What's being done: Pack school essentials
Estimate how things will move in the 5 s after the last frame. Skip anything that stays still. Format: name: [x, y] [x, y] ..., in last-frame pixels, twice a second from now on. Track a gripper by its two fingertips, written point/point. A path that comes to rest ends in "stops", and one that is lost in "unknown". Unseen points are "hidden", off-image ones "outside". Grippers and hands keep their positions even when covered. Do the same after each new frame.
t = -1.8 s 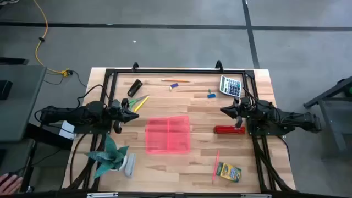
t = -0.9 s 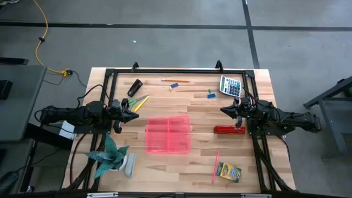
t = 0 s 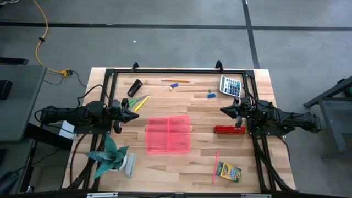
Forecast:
yellow pen: [141, 103] [141, 103] [141, 103] [141, 103] hidden [142, 103] [142, 103] [143, 103] [149, 97] [158, 102] [166, 109]
robot's left gripper: [139, 117]/[139, 117] [139, 117]/[139, 117] [137, 114]/[137, 114] [140, 96]/[140, 96] [147, 94]/[148, 95] [139, 100]/[144, 103] [140, 102]/[145, 105] [141, 105]/[143, 106] [149, 99]/[149, 99] [167, 102]/[167, 102] [167, 109]/[167, 110]

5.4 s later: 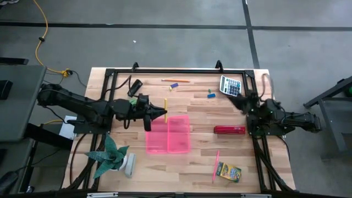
yellow pen: [166, 111] [163, 109] [161, 108] [168, 116] [176, 131] [173, 135] stops
robot's left gripper: [167, 111]/[167, 111] [162, 109]/[162, 109] [162, 108]/[162, 108] [170, 115]/[170, 115] [177, 133]/[177, 133] [172, 136]/[172, 136] [171, 135]/[173, 136] [170, 104]/[173, 106] [147, 88]/[147, 93] [149, 94]/[149, 99] [150, 95]/[150, 99]
robot's right gripper: [227, 94]/[227, 94] [231, 90]/[231, 90] [206, 106]/[206, 106] [205, 106]/[205, 106] [204, 107]/[204, 107] [204, 106]/[204, 106] [204, 106]/[204, 106] [204, 106]/[204, 106] [205, 102]/[205, 102] stops

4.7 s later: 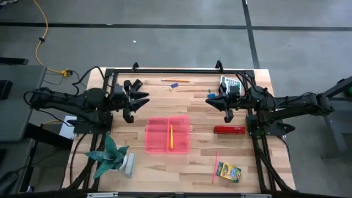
green scissors: hidden [132, 103] [132, 103] [132, 103] [132, 103] hidden hidden [156, 92] [164, 103] [172, 115] [175, 122]
robot's left gripper: [149, 95]/[150, 100] [145, 91]/[147, 94] [130, 108]/[134, 109] [129, 109]/[134, 111] [128, 111]/[132, 113] [130, 113]/[131, 114] [150, 101]/[150, 102] [163, 107]/[163, 107] [169, 120]/[169, 120] [171, 123]/[171, 123] [175, 142]/[175, 142]

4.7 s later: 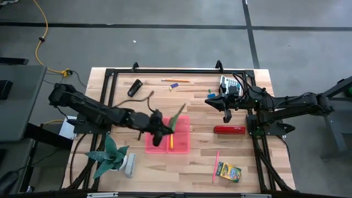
yellow pen: [172, 137] [173, 137] [174, 136] [176, 136] [177, 136] stops
green scissors: [175, 119] [176, 125] [177, 128] [183, 126] [183, 131] [184, 134] [186, 137] stops
robot's left gripper: [174, 133]/[174, 133] [175, 143]/[175, 143] [177, 144]/[177, 144] [184, 139]/[184, 139] [184, 143]/[184, 143] [183, 144]/[185, 144] [185, 134]/[187, 134] [168, 87]/[168, 91] [150, 98]/[150, 104] [147, 98]/[147, 99] [147, 97]/[147, 97]
robot's right gripper: [205, 101]/[205, 101] [204, 102]/[204, 102] [204, 103]/[204, 103] [204, 103]/[204, 103] [204, 103]/[204, 103] [204, 103]/[204, 103] [204, 103]/[204, 103] [204, 102]/[204, 102] [205, 100]/[205, 100] [205, 100]/[205, 100] [200, 112]/[200, 111]

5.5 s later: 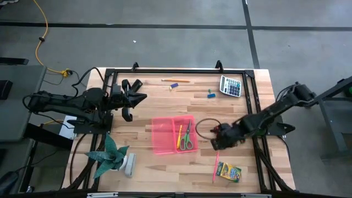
pink pencil: [216, 167] [216, 167] [216, 167] [215, 159] [201, 136] [189, 119] [187, 121] [185, 124] [181, 134] stops
robot's left gripper: [147, 96]/[147, 96] [147, 96]/[147, 96] [148, 97]/[148, 97] [147, 96]/[147, 96] [148, 98]/[148, 98] [150, 101]/[150, 101] [155, 100]/[155, 100] stops
robot's right gripper: [219, 149]/[224, 148] [214, 155]/[220, 155] [217, 156]/[220, 156] [213, 148]/[213, 148] [196, 121]/[196, 121] [190, 104]/[190, 104] [191, 104]/[191, 104] [184, 112]/[184, 112] [179, 123]/[179, 123] [180, 126]/[180, 126] [180, 123]/[183, 121]

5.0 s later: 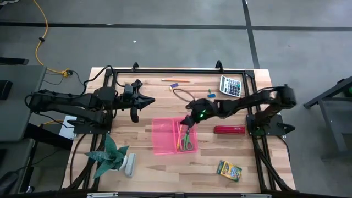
robot's right gripper: [180, 123]/[183, 121] [198, 100]/[200, 95] [199, 97]/[201, 91] [199, 101]/[200, 94] [200, 93]/[202, 89] [206, 90]/[212, 91] [211, 96]/[216, 100] [208, 95]/[211, 100] [209, 96]/[213, 101] [211, 97]/[213, 99] [212, 96]/[214, 97]

